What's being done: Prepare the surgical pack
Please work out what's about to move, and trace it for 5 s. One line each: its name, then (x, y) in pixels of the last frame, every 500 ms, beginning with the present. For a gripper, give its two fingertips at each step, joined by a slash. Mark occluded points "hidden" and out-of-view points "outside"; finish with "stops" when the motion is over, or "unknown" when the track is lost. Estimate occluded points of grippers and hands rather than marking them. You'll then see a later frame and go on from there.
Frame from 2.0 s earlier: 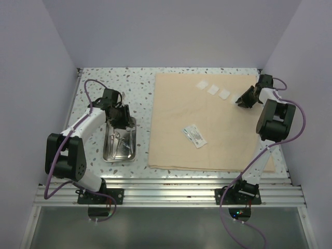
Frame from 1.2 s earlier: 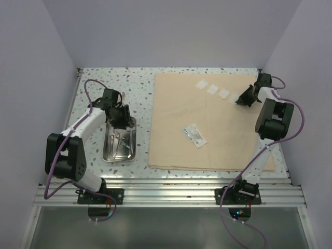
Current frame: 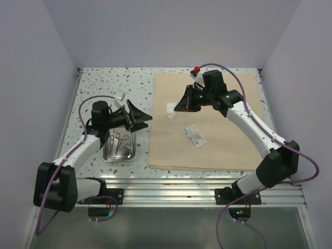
white gauze square: (171, 110) (160, 120) (155, 125) (151, 128) (130, 127) (126, 135) (127, 135) stops
robot's left gripper: (148, 125)/(151, 117) (152, 127)/(153, 118) (153, 126)/(153, 118) (151, 124)/(151, 124) (127, 127)/(127, 127) (127, 134)/(127, 134) (129, 132)/(129, 132) (122, 127)/(129, 125) (118, 119)/(125, 118) (124, 117)/(130, 116) (124, 120)/(130, 119)
robot's right gripper: (176, 109)/(176, 109) (163, 121)/(163, 121) (156, 125)/(156, 125) (156, 126)/(161, 126) (175, 120)/(188, 121) (177, 121)/(189, 123) (177, 124)/(189, 125) (177, 123)/(189, 125) (202, 96)/(214, 102) (215, 91)/(222, 97) (222, 89)/(231, 96)

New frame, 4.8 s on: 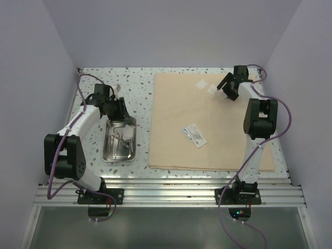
white gauze square: (224, 94) (224, 94) (224, 94) (224, 94) (221, 92) (221, 87) (218, 85) (213, 86) (211, 88) stops
robot's right gripper: (218, 90)/(227, 97) (220, 89)/(229, 95) (221, 91)/(228, 96) (222, 92)/(227, 96) (225, 95)/(225, 95) (227, 93)/(227, 93) (219, 81)/(219, 81) (214, 86)/(214, 86) (216, 87)/(216, 87) (216, 91)/(216, 91) (215, 91)/(217, 93)

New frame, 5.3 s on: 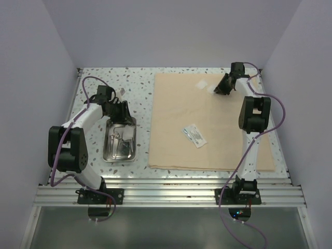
white gauze square: (212, 89) (212, 89) (212, 89) (211, 88) (210, 88) (209, 89) (206, 86) (198, 77) (197, 79) (199, 82) (200, 83)
white gauze square: (213, 90) (213, 90) (213, 89) (212, 89) (211, 88) (209, 89) (206, 86) (198, 78) (197, 79) (199, 82) (200, 83)
robot's right gripper: (215, 91)/(217, 93) (215, 91)/(217, 93) (215, 91)/(217, 93) (214, 90)/(216, 91) (214, 90)/(214, 90) (213, 91)/(213, 91) (211, 87)/(211, 87) (201, 73)/(201, 73) (200, 81)/(200, 81) (203, 82)/(203, 82) (204, 83)/(204, 83)

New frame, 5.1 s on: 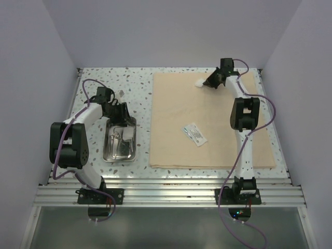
white gauze square: (200, 83) (200, 84) (200, 84) (199, 83) (196, 87) (183, 103) (169, 116) (166, 116) (155, 118) (131, 130) (127, 145)
white gauze square: (200, 83) (200, 84) (200, 84) (199, 83) (196, 87) (183, 103) (169, 117) (166, 116) (155, 119) (131, 130) (127, 145)
white gauze square: (200, 84) (200, 84) (200, 84) (199, 83) (196, 87) (183, 103) (169, 117) (166, 116) (155, 119) (131, 130) (127, 145)
robot's left gripper: (127, 125)/(133, 124) (128, 125)/(133, 124) (128, 125)/(133, 124) (128, 125)/(133, 124) (130, 125)/(138, 122) (141, 115)/(147, 112) (157, 115)/(160, 115) (162, 118)/(165, 117) (160, 116)/(160, 116) (127, 128)/(127, 128) (125, 146)/(125, 146)
robot's right gripper: (204, 84)/(204, 84) (203, 85)/(205, 87) (202, 85)/(205, 87) (200, 83)/(202, 85) (200, 84)/(200, 84) (184, 96)/(184, 96) (171, 114)/(171, 114) (167, 113)/(167, 113) (164, 111)/(169, 113) (172, 113)/(181, 117) (173, 115)/(183, 118)

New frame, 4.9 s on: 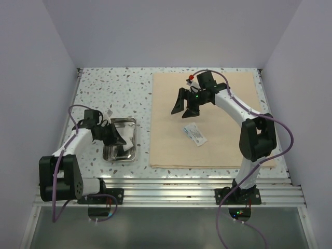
white gauze square: (128, 144) (125, 148) stops
white gauze square: (128, 144) (125, 148) stops
white gauze square: (128, 144) (125, 148) stops
white printed packet: (196, 134) (196, 134) (196, 134) (196, 134) (195, 134) (190, 130) (177, 119) (168, 116) (152, 119) (128, 132) (125, 136)
robot's left gripper: (125, 143)/(125, 143) (119, 151)/(126, 146) (116, 148)/(126, 142) (117, 137)/(128, 133) (122, 130)/(134, 127) (134, 126)/(144, 123) (157, 119)/(165, 116) (166, 120)/(169, 119) (142, 122)/(142, 122) (124, 139)/(124, 139) (115, 139)/(125, 135)
robot's right gripper: (172, 113)/(182, 117) (182, 123)/(197, 125) (188, 133)/(203, 130) (190, 136)/(205, 133) (190, 136)/(199, 134) (186, 130)/(194, 130) (172, 116)/(179, 119) (166, 113)/(173, 117) (172, 109)/(186, 115) (183, 122)/(197, 123) (183, 130)/(197, 128)

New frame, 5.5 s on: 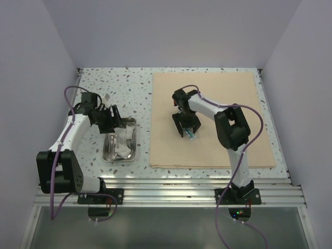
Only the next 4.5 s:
small teal packet: (189, 133) (189, 132) (181, 121) (172, 116) (167, 113) (164, 114) (141, 120) (131, 130) (130, 137) (130, 137)
robot's left gripper: (115, 131)/(125, 127) (120, 127)/(130, 123) (138, 121)/(148, 118) (159, 114)/(168, 112) (162, 117)/(167, 115) (163, 116)/(163, 116) (135, 124)/(135, 124) (129, 136)/(130, 136) (112, 134)/(124, 130) (100, 139)/(111, 136)
robot's right gripper: (183, 136)/(194, 132) (186, 134)/(191, 133) (174, 118)/(180, 117) (161, 112)/(166, 114) (162, 113)/(167, 115) (161, 112)/(169, 116) (170, 107)/(185, 113) (171, 108)/(186, 114) stops

